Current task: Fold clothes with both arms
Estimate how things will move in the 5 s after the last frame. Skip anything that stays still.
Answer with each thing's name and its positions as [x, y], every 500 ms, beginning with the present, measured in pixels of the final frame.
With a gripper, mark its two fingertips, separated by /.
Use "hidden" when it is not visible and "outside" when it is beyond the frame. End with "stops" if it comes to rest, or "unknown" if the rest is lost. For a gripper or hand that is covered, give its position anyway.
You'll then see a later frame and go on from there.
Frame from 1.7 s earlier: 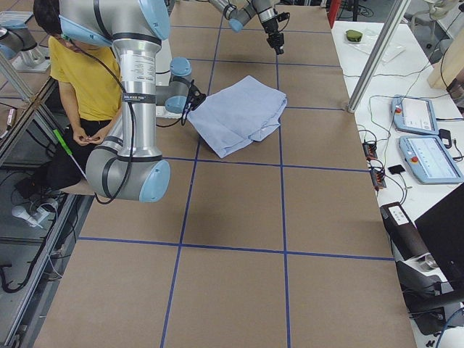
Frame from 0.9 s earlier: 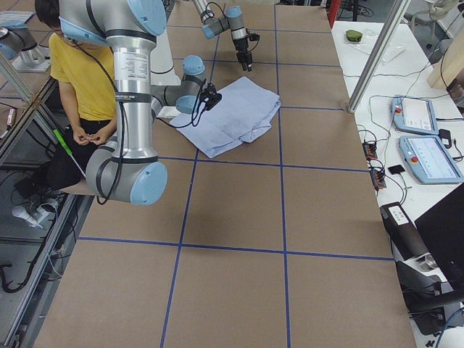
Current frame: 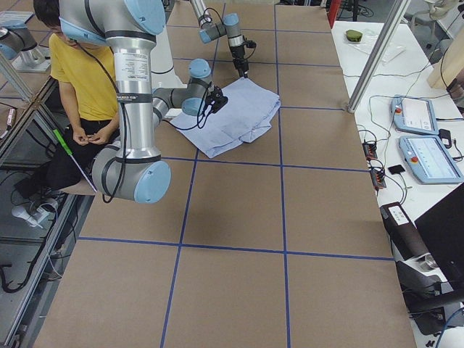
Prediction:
light blue shirt: [228, 116] [228, 116] [234, 113] [245, 109] [256, 105] stops
robot's left gripper: [242, 77]/[246, 78] [243, 79]/[247, 80] [247, 78]/[248, 78] [268, 73]/[268, 73] [298, 78]/[298, 78] [301, 78]/[304, 79] [292, 66]/[296, 67] stops

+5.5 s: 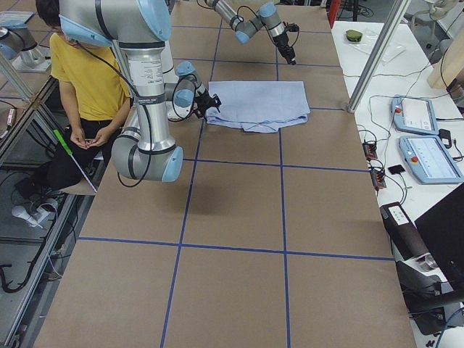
robot's left gripper: [290, 64]/[294, 65] [290, 64]/[294, 65] [290, 64]/[294, 65] [280, 62]/[284, 62] [244, 69]/[248, 68] [235, 71]/[240, 71] [234, 72]/[239, 71] [234, 72]/[238, 72] [234, 71]/[238, 71] [233, 71]/[238, 71] [224, 76]/[230, 75]
robot's right gripper: [219, 112]/[207, 120] [213, 117]/[212, 118] [212, 115]/[212, 115] [211, 114]/[211, 114] [211, 114]/[210, 114] [213, 112]/[206, 117] [212, 112]/[202, 118] [211, 113]/[201, 120] [211, 115]/[203, 120] stops

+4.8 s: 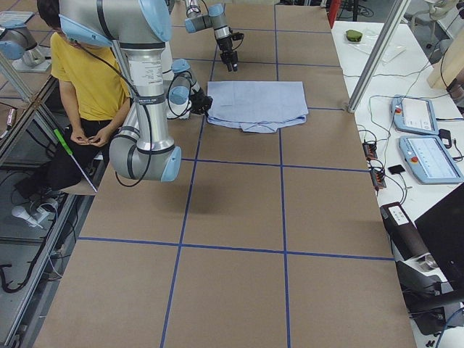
light blue shirt: [257, 105] [257, 105] [257, 105] [257, 105] [257, 105] [256, 105] [253, 102] [247, 100] [241, 100] stops
robot's left gripper: [231, 72]/[235, 72] [218, 78]/[223, 79] [212, 81]/[217, 82] [208, 82]/[213, 84] [210, 83]/[212, 84] [211, 82]/[211, 82] [209, 73]/[209, 73] [206, 56]/[206, 56] [206, 53]/[206, 53] stops
robot's right gripper: [208, 116]/[208, 116] [208, 115]/[208, 116] [208, 115]/[207, 116] [207, 116]/[207, 116] [207, 116]/[207, 116] [208, 115]/[207, 116] [209, 104]/[208, 104] [213, 91]/[212, 91] [204, 88]/[204, 88] [192, 85]/[191, 85] [199, 82]/[199, 83]

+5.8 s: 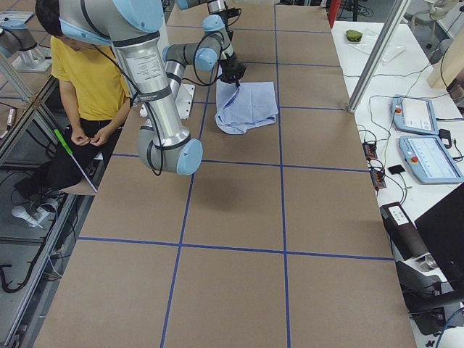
light blue shirt: [245, 104] [248, 104] [252, 104] [255, 104] stops
robot's left gripper: [228, 53]/[228, 53] [247, 58]/[247, 58] [262, 66]/[262, 66] [275, 73]/[275, 73] [287, 70]/[291, 72] [286, 64]/[291, 67] [282, 44]/[281, 48] [287, 17]/[283, 23] [287, 2]/[282, 8] outside outside
robot's right gripper: [238, 86]/[238, 86] [258, 95]/[258, 95] [266, 101]/[266, 101] [274, 107]/[274, 107] [295, 105]/[287, 111] [305, 113]/[292, 125] [308, 137]/[300, 152] [308, 172]/[306, 192] [303, 193]/[307, 216] [302, 194]/[307, 217] [296, 191]/[300, 214]

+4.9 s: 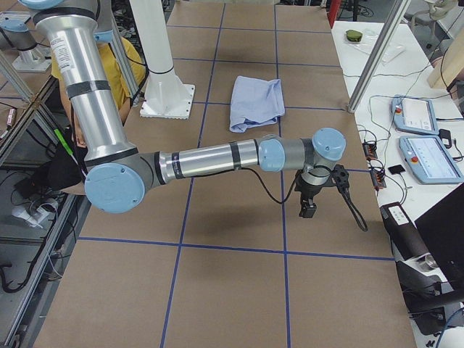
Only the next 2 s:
robot's right gripper: [298, 192]/[302, 215] [288, 197]/[294, 220] [285, 201]/[291, 224] [282, 199]/[288, 223] [281, 196]/[286, 219]

